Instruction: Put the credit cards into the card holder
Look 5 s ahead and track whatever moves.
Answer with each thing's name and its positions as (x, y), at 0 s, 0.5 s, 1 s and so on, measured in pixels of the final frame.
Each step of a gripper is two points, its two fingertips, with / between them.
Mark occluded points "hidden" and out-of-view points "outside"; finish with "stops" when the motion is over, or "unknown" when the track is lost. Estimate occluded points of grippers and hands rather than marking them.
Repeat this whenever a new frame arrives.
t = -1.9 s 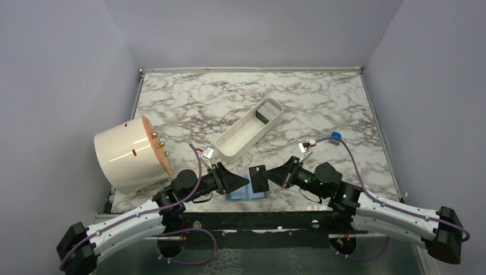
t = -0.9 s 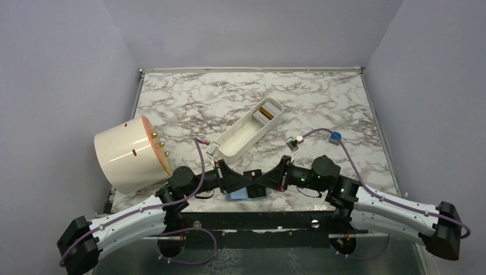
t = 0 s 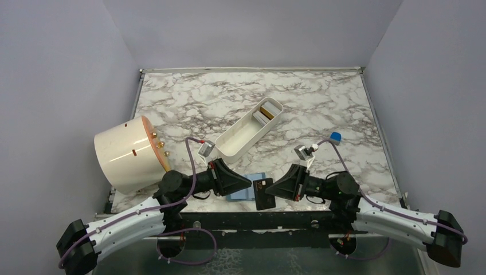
black credit card: (264, 194) (266, 189) (266, 183) (272, 187) (273, 186) (272, 187) (268, 188) (269, 188) (268, 188) stops
robot's left gripper: (252, 181)/(251, 182) (254, 181)/(253, 184) (256, 178)/(263, 182) (253, 181)/(261, 183) (262, 181)/(264, 182) (261, 182)/(262, 183) stops
robot's right gripper: (265, 190)/(265, 189) (265, 187)/(265, 187) (270, 179)/(270, 179) (272, 184)/(273, 184) (273, 184)/(273, 184) (273, 183)/(273, 183) (269, 184)/(269, 184) stops

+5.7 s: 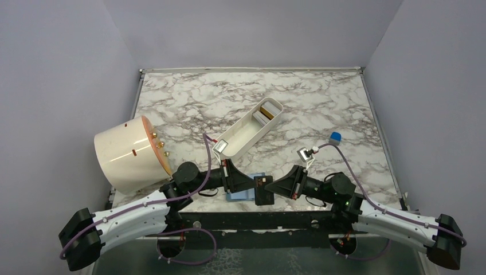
black credit card: (264, 191) (260, 189) (254, 185) (243, 194) (236, 199) (234, 199) (234, 199) (234, 198) (234, 197) (232, 193) (230, 191)
robot's left gripper: (259, 182)/(259, 182) (256, 183)/(256, 183) (250, 179)/(250, 179) (239, 188)/(239, 188) (232, 195)/(232, 195) (231, 193)/(231, 193) (232, 193)/(232, 193) (232, 193)/(232, 193) (232, 192)/(232, 192) (229, 187)/(229, 187) (226, 184)/(226, 184)
robot's right gripper: (265, 187)/(264, 187) (269, 191)/(268, 191) (266, 193)/(267, 193) (268, 209)/(275, 207) (261, 237)/(269, 222) (259, 247)/(266, 225) (251, 240)/(258, 226) (256, 237)/(272, 226) (263, 243)/(284, 237) (261, 250)/(282, 244) (262, 246)/(283, 242)

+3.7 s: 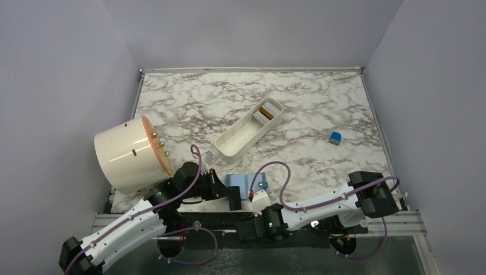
black credit card: (235, 198) (233, 195) (231, 192) (229, 190) (228, 188) (228, 188) (228, 188) (228, 188) (228, 188) (229, 192) (230, 195)
robot's left gripper: (232, 192)/(232, 192) (230, 191)/(230, 191) (227, 187)/(227, 187) (225, 182)/(225, 182) (225, 182)/(225, 182) (225, 182)/(225, 182) (225, 182)/(225, 182) (225, 182)/(225, 182) (225, 182)/(225, 182) (225, 184)/(225, 184) (227, 190)/(227, 190)
robot's right gripper: (257, 238)/(277, 230) (263, 247)/(284, 241) (262, 249)/(283, 243) (262, 243)/(284, 239) (261, 237)/(282, 233) (258, 234)/(281, 228) (258, 233)/(281, 227) (256, 232)/(280, 226) (253, 228)/(276, 222) (252, 225)/(272, 221) (255, 218)/(271, 213)

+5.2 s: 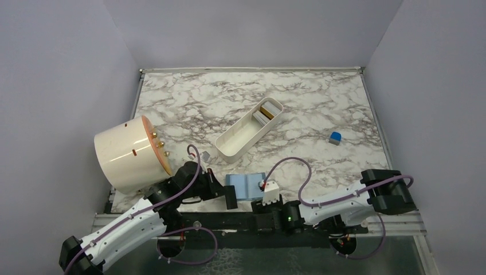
black credit card: (231, 198) (232, 198) (237, 190) (241, 186) (243, 187) (244, 188) (245, 187) (246, 186) stops
robot's left gripper: (228, 192)/(228, 192) (230, 193)/(230, 193) (236, 183)/(236, 183) (240, 180)/(240, 180) (242, 182)/(242, 182) (242, 182)/(242, 182) (243, 181)/(243, 181) (244, 179)/(244, 179) (244, 179)/(244, 179) (245, 178)/(245, 178) (239, 177)/(244, 176)
robot's right gripper: (255, 217)/(270, 213) (254, 208)/(263, 207) (255, 182)/(262, 180) (255, 180)/(260, 178) (258, 183)/(261, 183) (258, 183)/(260, 183) (257, 183)/(258, 182) (257, 184)/(259, 184) stops

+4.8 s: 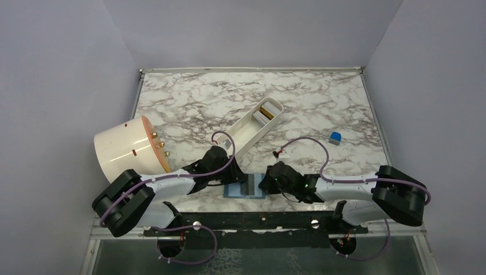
robot's left gripper: (244, 178)/(247, 177) (237, 178)/(244, 177) (247, 182)/(247, 182) (246, 179)/(252, 178) (238, 189)/(247, 188) (234, 208)/(240, 208) (238, 211)/(244, 210) (240, 211)/(246, 210) (236, 213)/(243, 212) stops
robot's right gripper: (259, 186)/(261, 186) (259, 186)/(261, 186) (257, 186)/(259, 186) (257, 187)/(265, 186) (260, 202)/(271, 201) (253, 225)/(267, 224) (250, 220)/(264, 220) (246, 216)/(260, 216) (250, 213)/(261, 214) stops

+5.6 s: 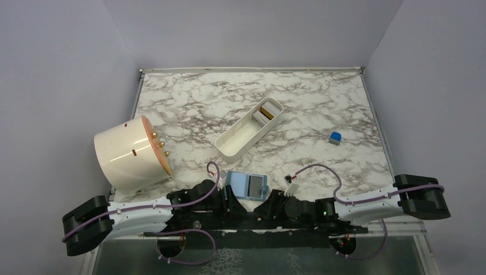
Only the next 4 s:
robot's left gripper: (240, 214)/(246, 211) (240, 214)/(247, 211) (241, 212)/(248, 209) (246, 207)/(248, 206) (242, 211)/(242, 211) stops

